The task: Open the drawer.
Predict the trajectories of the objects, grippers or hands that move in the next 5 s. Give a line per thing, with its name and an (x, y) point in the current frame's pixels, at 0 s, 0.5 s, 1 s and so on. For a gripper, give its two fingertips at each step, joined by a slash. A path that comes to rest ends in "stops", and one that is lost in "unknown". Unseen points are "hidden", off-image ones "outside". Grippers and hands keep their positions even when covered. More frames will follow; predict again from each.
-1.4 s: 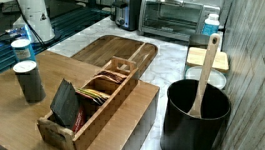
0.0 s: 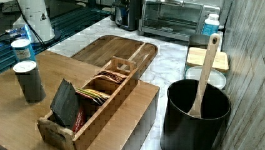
wooden drawer: hidden hidden hidden hidden hidden hidden hidden hidden (94, 86) (102, 78) (111, 70)
black robot gripper: (123, 22)/(137, 17) (118, 37)/(134, 30) (115, 47)/(131, 41) (112, 57)/(129, 51) (108, 65)/(126, 59) (105, 71)/(123, 65) (103, 74)/(122, 67) (104, 71)/(123, 64) (105, 68)/(125, 61) (111, 62)/(129, 57) (120, 55)/(137, 51)

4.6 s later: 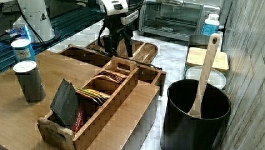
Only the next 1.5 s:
wooden drawer: (103, 77) (112, 68) (118, 63) (118, 63)
black robot gripper: (113, 61)/(130, 56) (122, 53)/(139, 49) (127, 49)/(143, 46) (127, 50)/(142, 48)

